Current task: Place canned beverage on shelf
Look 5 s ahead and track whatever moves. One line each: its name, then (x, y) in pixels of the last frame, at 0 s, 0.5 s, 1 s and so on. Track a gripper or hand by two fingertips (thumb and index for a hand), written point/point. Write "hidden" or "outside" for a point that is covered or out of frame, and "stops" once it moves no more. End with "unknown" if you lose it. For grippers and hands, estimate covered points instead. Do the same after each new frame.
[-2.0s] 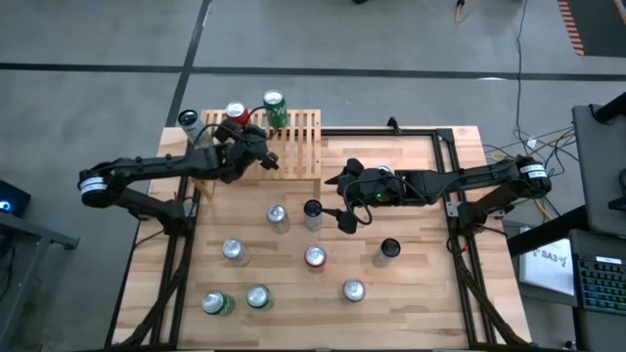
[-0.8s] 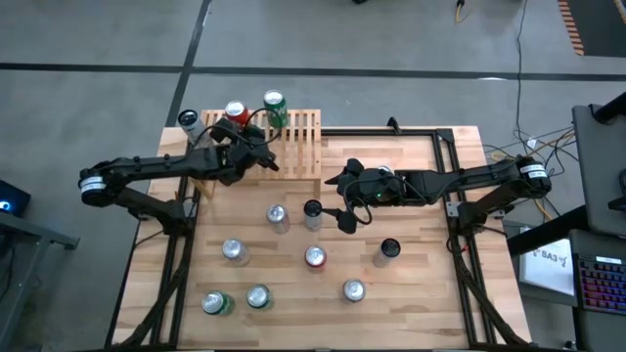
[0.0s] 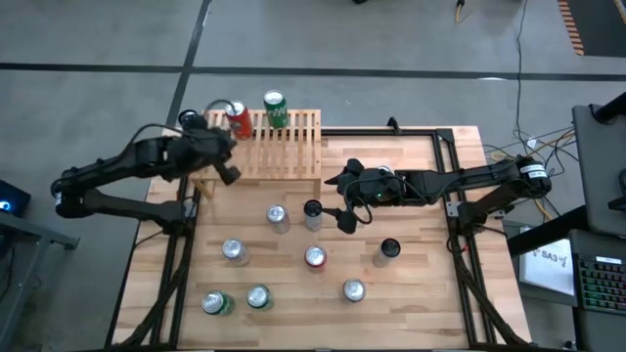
robot's left gripper: (235, 141)/(235, 141) (232, 114)/(232, 114) (232, 109)/(232, 109) (232, 108)/(232, 108) (229, 108)/(229, 108) (227, 111)/(227, 111) (231, 115)/(231, 115) (233, 117)/(233, 117) (234, 118)/(234, 118) (236, 118)/(236, 118) (243, 125)/(243, 125)

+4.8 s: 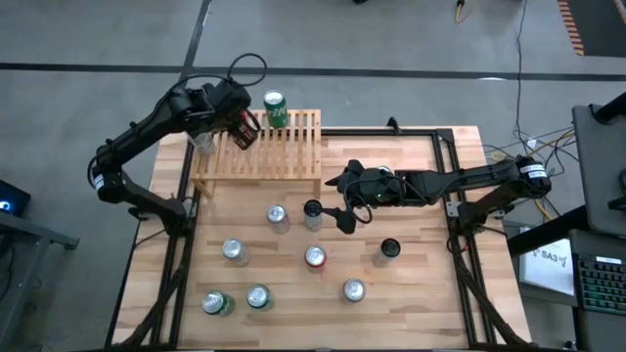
robot's left gripper: (239, 117)/(239, 117) (242, 133)/(242, 133) (239, 150)/(239, 150) (238, 137)/(238, 137) (237, 130)/(237, 130) (239, 126)/(239, 126) (237, 123)/(237, 123) (237, 122)/(237, 122) (242, 123)/(242, 123) (235, 130)/(235, 130) (234, 121)/(234, 121)

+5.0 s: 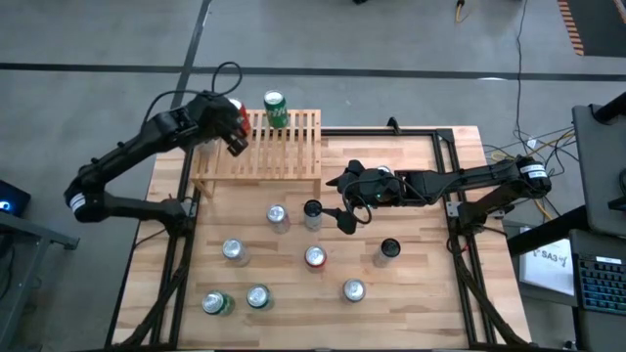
robot's left gripper: (234, 121)/(234, 121) (235, 122)/(235, 122) (237, 122)/(237, 122) (237, 120)/(237, 120) (249, 137)/(249, 137) (262, 179)/(262, 179) (249, 176)/(249, 176) (251, 179)/(251, 179) (256, 183)/(256, 183) (261, 190)/(261, 190) (262, 198)/(262, 198)
robot's right gripper: (320, 210)/(325, 186) (320, 210)/(325, 186) (320, 210)/(325, 186) (320, 210)/(325, 186) (320, 210)/(325, 186) (318, 209)/(323, 186) (316, 213)/(321, 189) (310, 225)/(315, 201) (320, 254)/(322, 228) (311, 270)/(314, 243) (320, 282)/(321, 255)

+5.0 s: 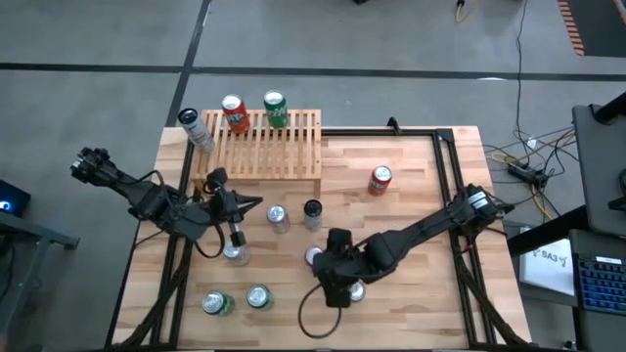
silver soda can: (353, 290) hidden hidden hidden hidden hidden hidden hidden hidden hidden (324, 191)
hand on the right: outside (97, 210)/(101, 223) (145, 74)/(150, 85) outside outside outside outside outside outside outside outside
robot's right gripper: (322, 284)/(323, 256) (350, 304)/(349, 275) (356, 308)/(355, 279) (359, 304)/(357, 276) (357, 305)/(356, 277) (351, 304)/(350, 277) (349, 305)/(349, 278) (349, 300)/(351, 280) (349, 287)/(352, 265) (346, 257)/(348, 235) (325, 194)/(331, 173)

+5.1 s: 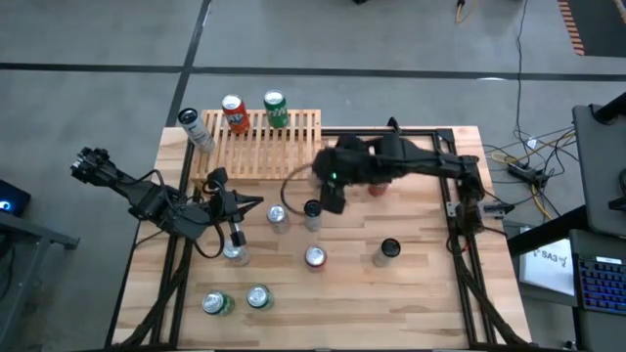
silver soda can: (320, 179) (299, 154) (310, 155) (309, 156) (309, 156) (308, 156) (307, 156) (303, 156) stops
robot's left gripper: (263, 198)/(263, 198) (263, 198)/(263, 198) (262, 197)/(262, 197) (259, 188)/(259, 188) stops
robot's right gripper: (320, 184)/(327, 163) (301, 156)/(311, 139) (308, 162)/(317, 145) (307, 163)/(316, 146) (307, 161)/(316, 145) (306, 162)/(316, 145) (305, 162)/(315, 144) (301, 160)/(311, 142) stops

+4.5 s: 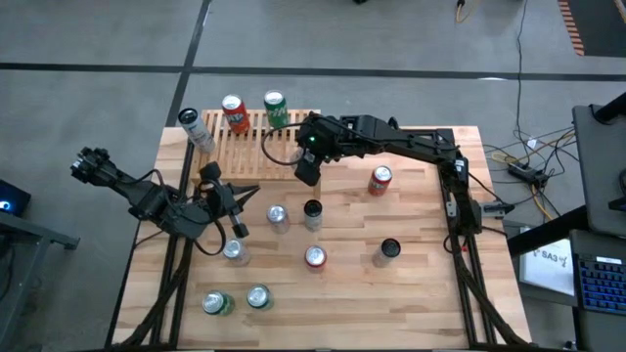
robot's left gripper: (259, 186)/(259, 186) (259, 187)/(259, 187) (259, 186)/(259, 186) (259, 186)/(259, 186) (259, 187)/(259, 187) (265, 198)/(265, 198) (277, 215)/(277, 215) (276, 203)/(276, 203) (283, 186)/(283, 186) (288, 191)/(288, 191) (287, 184)/(287, 184)
robot's right gripper: (300, 163)/(310, 145) (299, 163)/(309, 145) (298, 162)/(308, 144) (296, 162)/(307, 143) (294, 158)/(305, 139) (302, 149)/(311, 126) (301, 163)/(305, 142) (313, 164)/(317, 147) (316, 162)/(321, 147) (319, 158)/(326, 143) (319, 156)/(326, 142)

